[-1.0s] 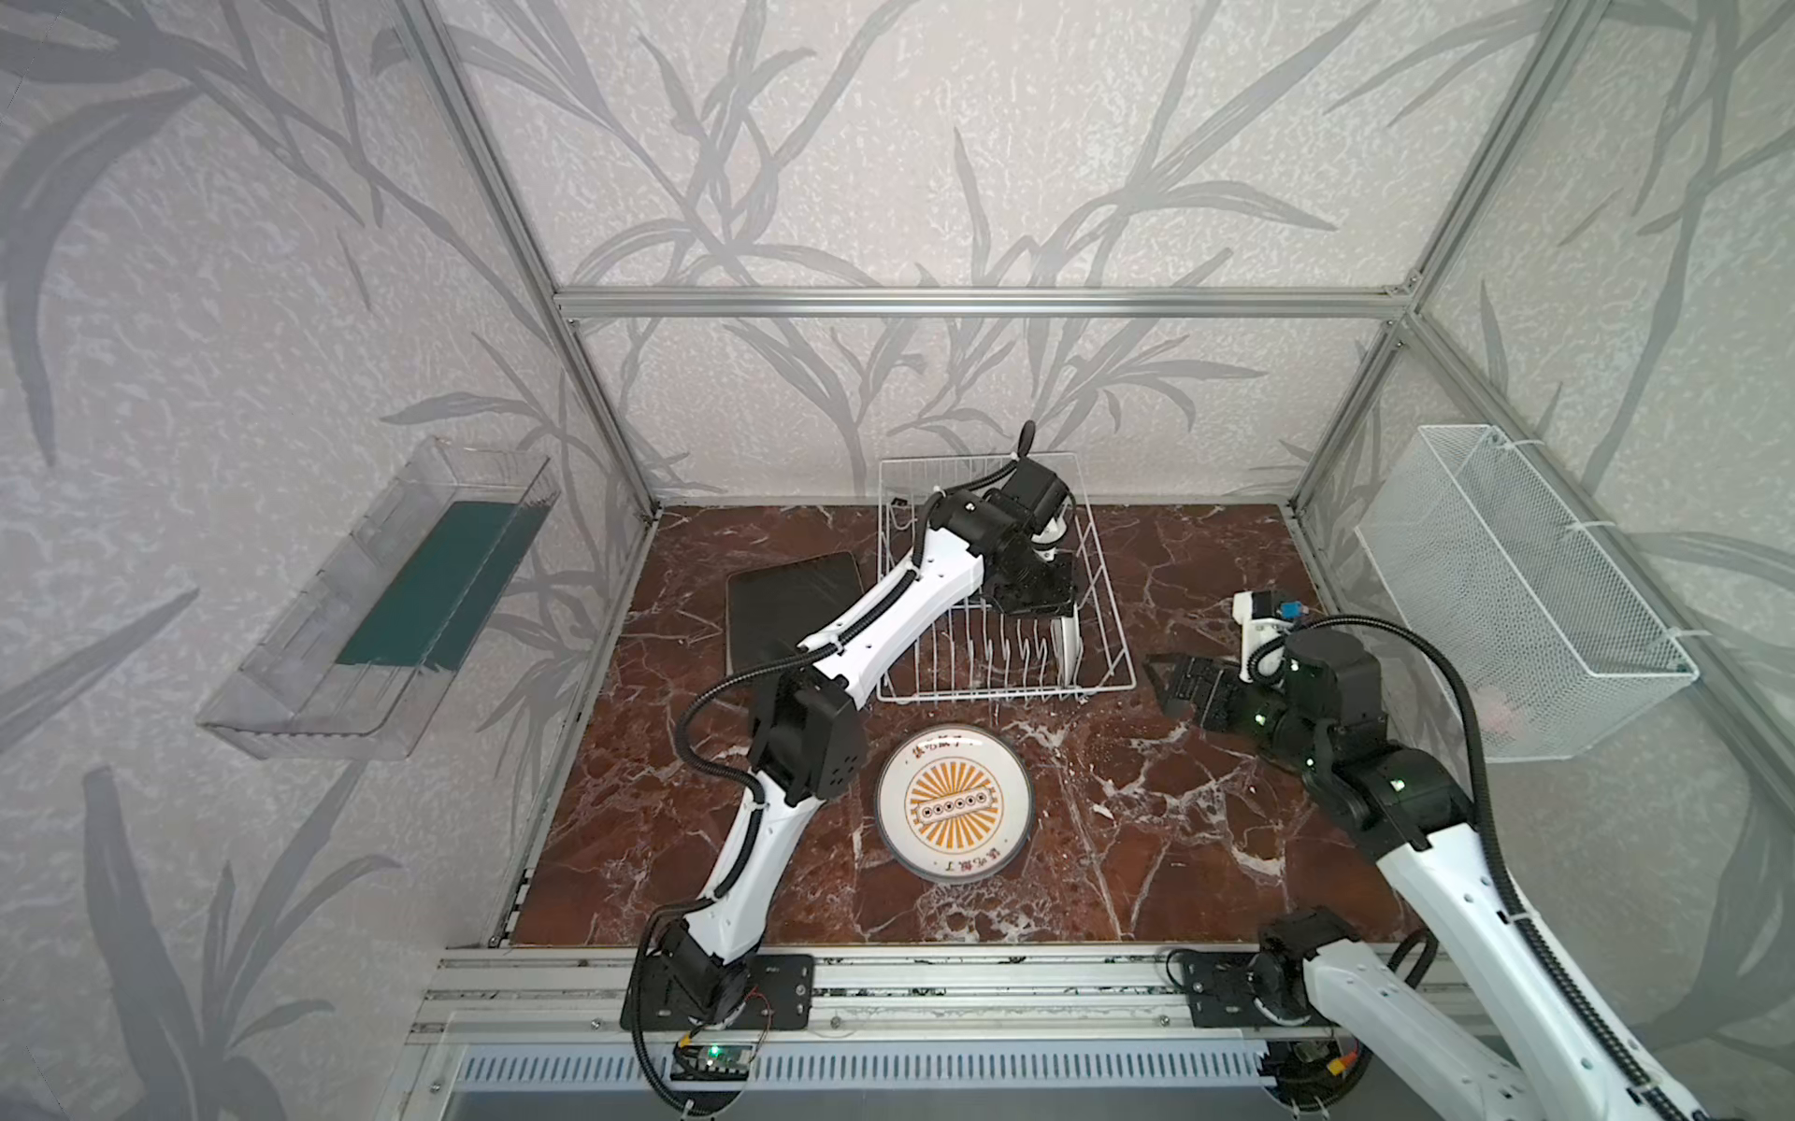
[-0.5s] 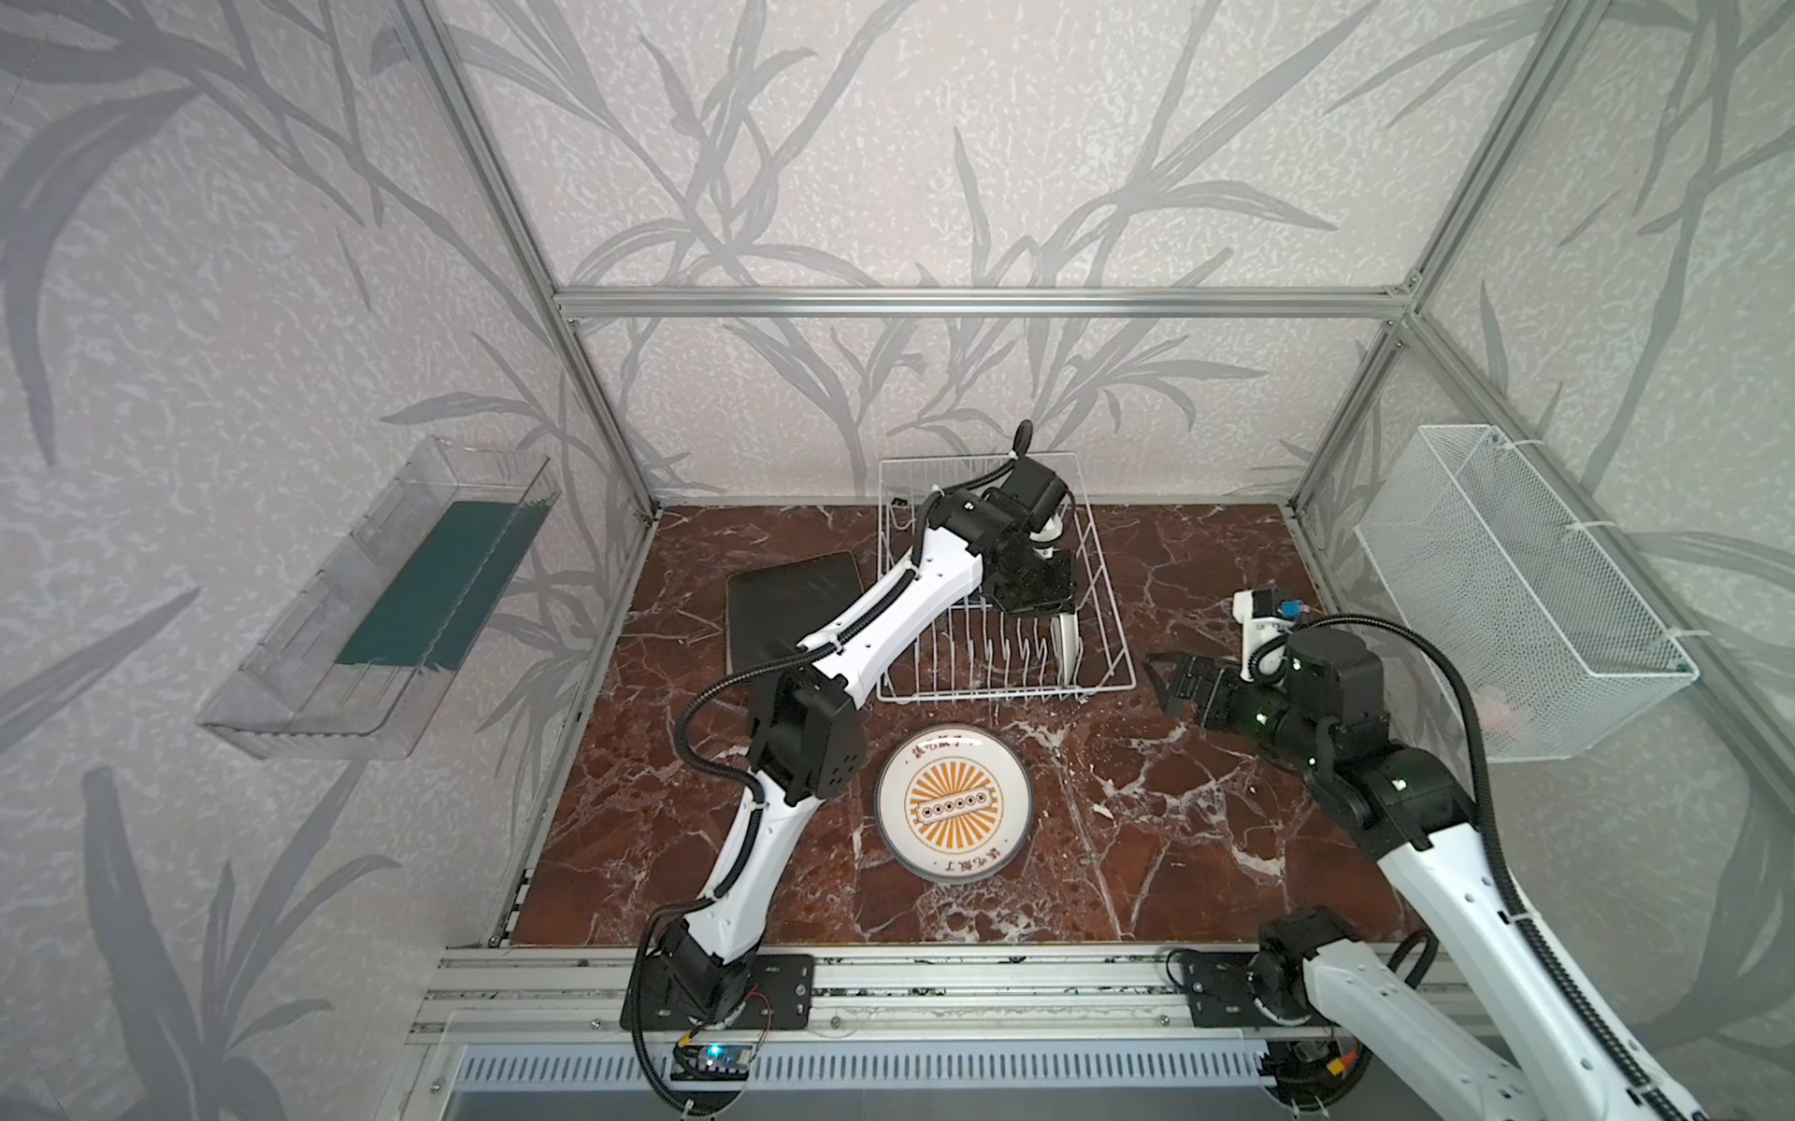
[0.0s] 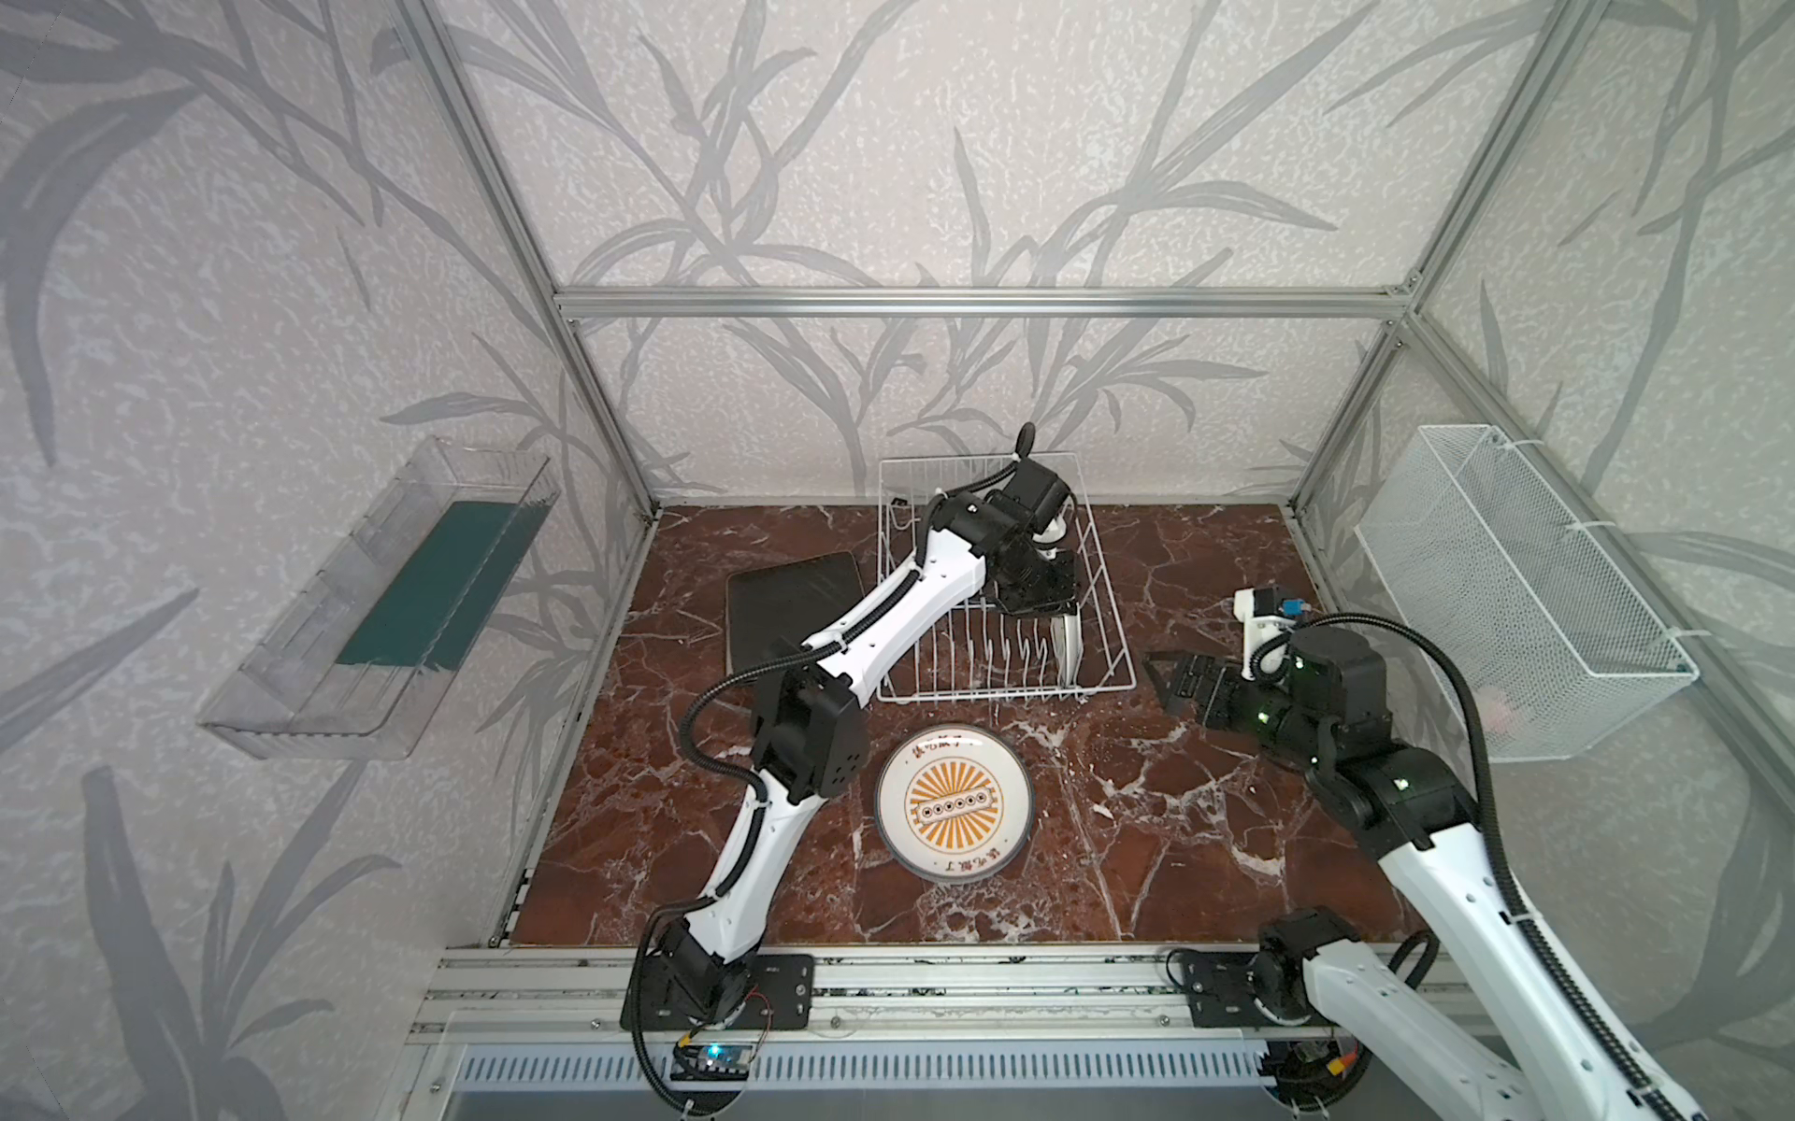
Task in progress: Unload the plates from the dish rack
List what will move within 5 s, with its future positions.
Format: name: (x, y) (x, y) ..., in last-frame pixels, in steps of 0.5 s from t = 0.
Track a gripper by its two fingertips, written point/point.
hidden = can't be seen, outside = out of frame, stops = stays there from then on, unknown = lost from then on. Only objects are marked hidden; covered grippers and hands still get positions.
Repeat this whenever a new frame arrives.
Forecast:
white plate with orange sunburst: (1066, 631) (1070, 617) (1073, 603) (1045, 561) (1029, 541) (1031, 559) (1026, 568) (1040, 571) (1055, 589) (1049, 762) (1007, 816)
robot's left gripper: (1078, 604)/(1081, 604) (1085, 599)/(1087, 599) (1089, 580)/(1091, 580) (1086, 534)/(1088, 534) (1029, 572)/(1030, 573) (1000, 612)/(1000, 614) (989, 631)/(989, 633) (986, 627)/(986, 641) (878, 549)/(942, 622) (837, 605)/(905, 659) (814, 622)/(885, 665)
robot's right gripper: (1147, 657)/(1208, 670) (1151, 649)/(1212, 661) (1154, 641)/(1216, 653) (1175, 614)/(1238, 632) (1166, 555)/(1223, 578) (1111, 521)/(1151, 545) (1055, 558)/(1077, 571) (1058, 570)/(1062, 573) (1113, 585)/(1116, 588) (1108, 743)/(1111, 745) (1061, 797)/(1065, 799)

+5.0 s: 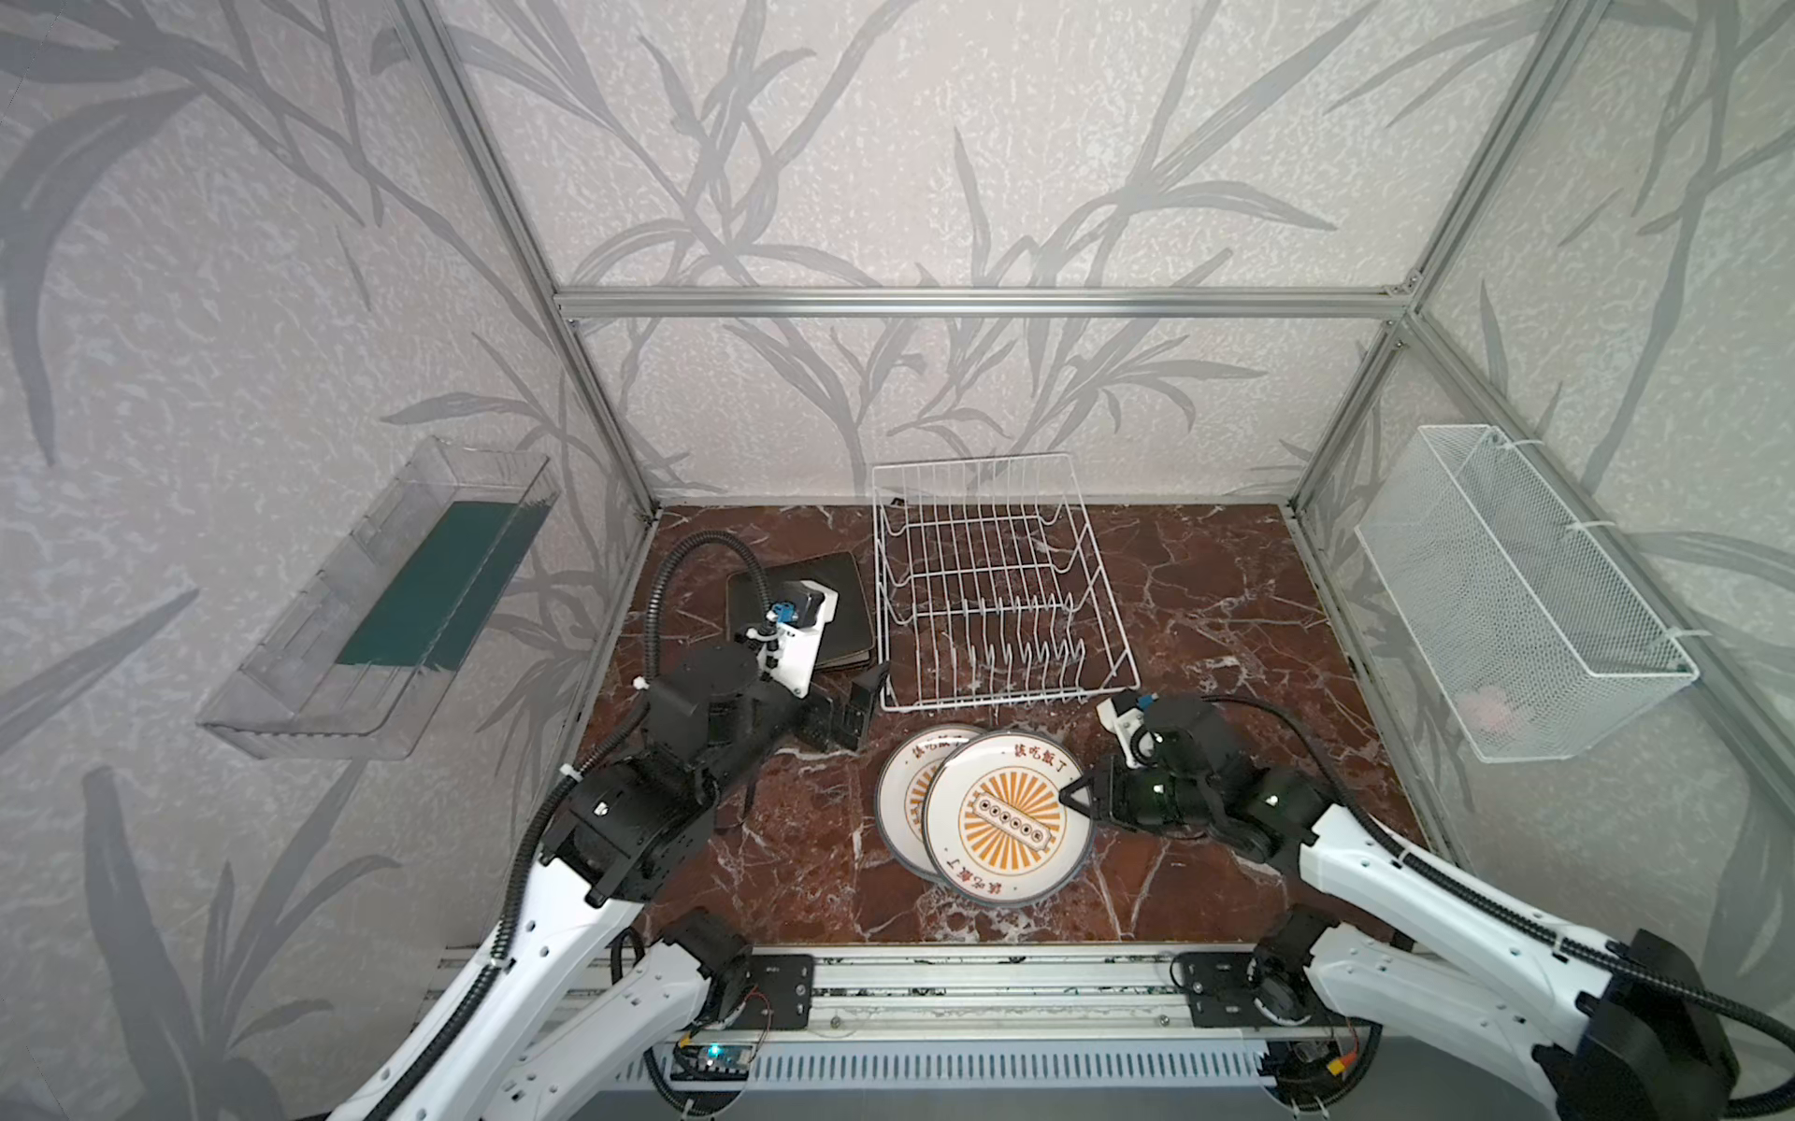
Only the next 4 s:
white plate with orange sunburst: (1007, 816) (983, 806) (971, 802) (962, 800) stops
robot's left gripper: (814, 622)/(885, 665) (809, 634)/(880, 672) (807, 626)/(880, 659) (820, 611)/(892, 643) (810, 610)/(883, 641) (706, 609)/(795, 620) (665, 690)/(744, 673) (668, 696)/(739, 673) (672, 653)/(741, 634)
robot's right gripper: (1060, 797)/(1065, 798) (1030, 791)/(1034, 792) (1013, 789)/(1028, 797) (994, 774)/(1041, 796) (989, 780)/(1046, 801) (1066, 726)/(1131, 696) (1227, 678)/(1308, 696) (1196, 681)/(1270, 692) (1165, 660)/(1234, 660)

